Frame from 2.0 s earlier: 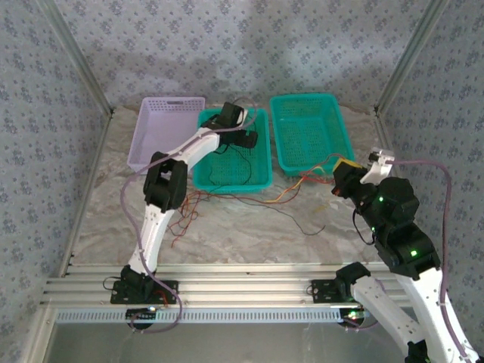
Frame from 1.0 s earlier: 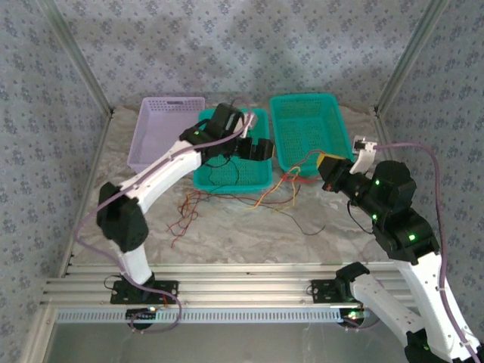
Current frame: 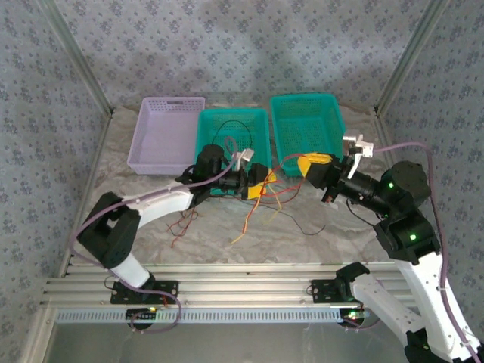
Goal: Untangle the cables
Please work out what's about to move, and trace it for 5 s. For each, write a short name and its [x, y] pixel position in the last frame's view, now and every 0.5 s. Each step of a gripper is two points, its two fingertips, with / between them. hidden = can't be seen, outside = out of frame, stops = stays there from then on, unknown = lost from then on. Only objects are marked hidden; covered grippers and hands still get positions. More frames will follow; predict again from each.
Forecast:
yellow cable: [260, 202] [256, 203] [251, 203] [247, 209] [237, 186] [199, 150] [185, 141] [175, 132] [170, 126] [169, 122] [168, 112]
red cable: [276, 185] [274, 184] [270, 181] [265, 188] [289, 170] [326, 156] [321, 146] [314, 144] [307, 148] stops
robot's left gripper: [266, 190]/[275, 179] [267, 193]/[270, 194] [265, 196]/[272, 201] [265, 192]/[268, 195] [240, 184]/[240, 184] [181, 151]/[181, 151] [169, 141]/[169, 141] [152, 127]/[153, 127] [149, 134]/[149, 134] [154, 137]/[155, 137] [155, 129]/[155, 129]
robot's right gripper: [299, 158]/[299, 158] [298, 156]/[298, 156] [292, 154]/[292, 154] [285, 159]/[285, 158] [322, 150]/[322, 150] [360, 147]/[360, 147] [359, 134]/[359, 134] [342, 117]/[342, 117] [326, 126]/[326, 126] [315, 129]/[327, 132] [312, 112]/[335, 118]

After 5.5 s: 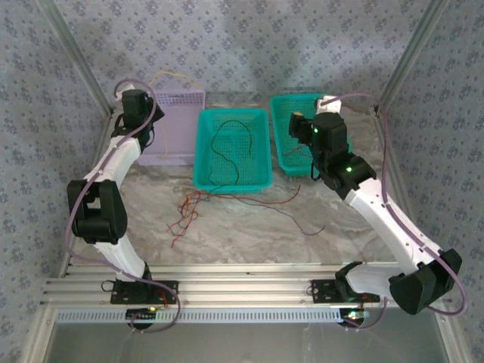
yellow cable: [166, 102] [164, 99] [161, 94] [164, 89] [166, 115] [167, 129] [167, 133] stops
robot's left gripper: [150, 106]/[151, 106] [148, 104]/[149, 103] [145, 102]/[145, 102] [151, 96]/[151, 96] [161, 133]/[161, 133] [157, 133]/[160, 130] [154, 142]/[168, 127] [148, 118]/[166, 99] [144, 159]/[166, 140] [131, 171]/[155, 155] [128, 178]/[151, 162]
robot's right gripper: [299, 115]/[326, 118] [296, 116]/[323, 117] [294, 116]/[321, 117] [290, 117]/[317, 118] [277, 125]/[304, 122] [265, 134]/[291, 127] [259, 138]/[285, 130] [247, 189]/[270, 177] [212, 224]/[230, 210] [187, 220]/[205, 212] [178, 221]/[195, 212]

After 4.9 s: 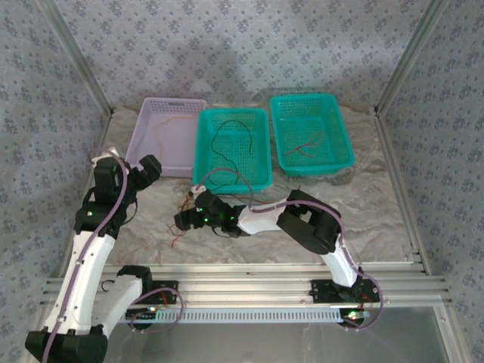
yellow cable: [190, 210] [191, 209] [193, 208] [202, 203] [211, 198] [221, 192] [221, 192] [216, 196] [210, 196] [214, 194] [218, 191]
red cable: [185, 216] [186, 213] [188, 210] [199, 199] [211, 187] [218, 180] [218, 179] [215, 182] [219, 183] [242, 185] [265, 187]
black cable: [242, 203] [242, 203] [242, 203] [245, 204] [249, 206] [255, 202] [256, 201] [255, 202] [256, 203] [261, 202] [266, 201]
red cable: [231, 200] [232, 201] [234, 202] [237, 203] stops
robot's left gripper: [127, 178]/[151, 161] [127, 179]/[151, 162] [129, 179]/[152, 163] [160, 182]/[177, 167] [193, 182]/[201, 171] [200, 195]/[207, 188] [202, 201]/[212, 194] [196, 188]/[201, 186] [191, 185]/[191, 185] [178, 182]/[178, 182] [161, 173]/[161, 173]
robot's right gripper: [178, 217]/[197, 210] [187, 223]/[196, 218] [191, 208]/[191, 207] [200, 186]/[200, 185] [215, 176]/[215, 176] [226, 172]/[226, 172] [227, 173]/[227, 173] [224, 177]/[224, 177] [229, 179]/[229, 179] [260, 172]/[260, 172] [298, 182]/[298, 182]

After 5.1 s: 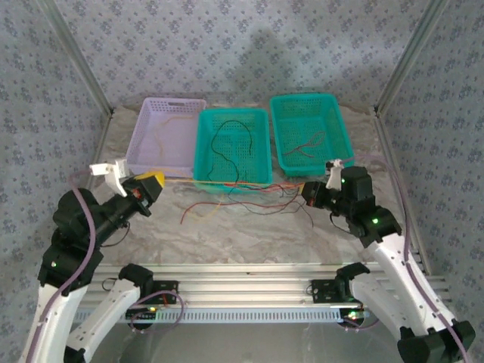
yellow cable: [219, 191] [191, 181] [177, 173] [188, 149] [173, 133] [168, 137] [167, 141] [169, 146] [171, 150] stops
red cable: [271, 188] [276, 207] [270, 223] [268, 225] [268, 225] [268, 225] [268, 225] [268, 225] [268, 225] [268, 225] [255, 175]
black cable: [268, 201] [271, 204] [267, 214] [266, 216] [266, 216] [266, 216] [266, 215] [267, 215] [268, 213] [277, 199] [260, 137]
robot's left gripper: [161, 172]/[161, 172] [153, 160]/[153, 160] [154, 144]/[154, 144] [161, 118]/[161, 118] [137, 86]/[137, 86] [138, 89]/[138, 89] [140, 115]/[159, 109] [141, 112]/[168, 103] [166, 140]/[194, 134] [187, 174]/[211, 172] [205, 184]/[226, 187]
robot's right gripper: [303, 187]/[303, 187] [332, 195]/[338, 199] [314, 192]/[327, 200] [290, 201]/[307, 203] [285, 208]/[303, 209] [279, 212]/[296, 211] [280, 218]/[298, 217] [280, 220]/[288, 219] [282, 202]/[282, 202] [286, 147]/[286, 146] [273, 68]/[273, 68]

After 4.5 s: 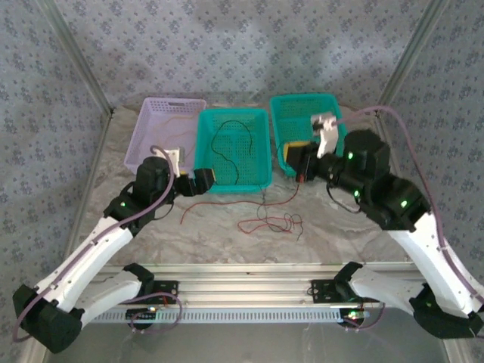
red cable: [268, 225] [255, 175] [252, 190] [249, 205] [248, 220] [254, 234] [256, 240] stops
black cable: [277, 199] [260, 137] [259, 152] [257, 168] [257, 182] [261, 194] [263, 210] [272, 201] stops
robot's left gripper: [186, 174]/[211, 172] [204, 184]/[226, 186] [205, 186]/[226, 185] [215, 185]/[232, 177] [236, 197]/[249, 190] [235, 208]/[242, 205] [233, 221]/[243, 220] [220, 243]/[234, 247] [215, 249]/[229, 255] stops
robot's right gripper: [286, 148]/[286, 148] [273, 68]/[273, 68] [261, 84]/[261, 84] [265, 117]/[265, 116] [268, 124]/[268, 124] [267, 141]/[268, 141] [288, 181]/[288, 181] [322, 162]/[322, 162] [316, 160]/[316, 160] stops

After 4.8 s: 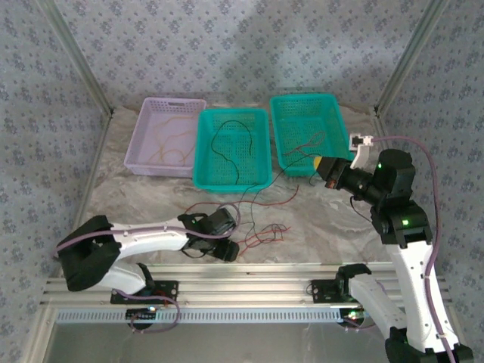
red cable: [257, 240] [257, 240] [258, 242] [263, 235] [319, 229] [319, 229] [319, 229] [319, 229] [319, 229] [305, 225] [291, 221]
black cable: [268, 201] [270, 202] [279, 210] [295, 207] [321, 216] [307, 221] [306, 220] [306, 220] [306, 219] [297, 214] [289, 209]
robot's left gripper: [217, 249]/[233, 254] [217, 248]/[232, 253] [233, 244]/[233, 244] [217, 232]/[217, 232] [204, 211]/[213, 211] [227, 213]/[239, 215] [234, 212]/[246, 215] [236, 211]/[248, 213] [235, 210]/[247, 213] [233, 211]/[246, 213] [230, 211]/[242, 214]
robot's right gripper: [316, 160]/[316, 160] [316, 162]/[316, 162] [320, 167]/[320, 167] [384, 161]/[384, 161] [376, 159]/[376, 159] [311, 194]/[333, 197] [306, 232]/[325, 236] [307, 225]/[321, 229] [311, 217]/[324, 221] [310, 217]/[318, 218] [300, 205]/[300, 205]

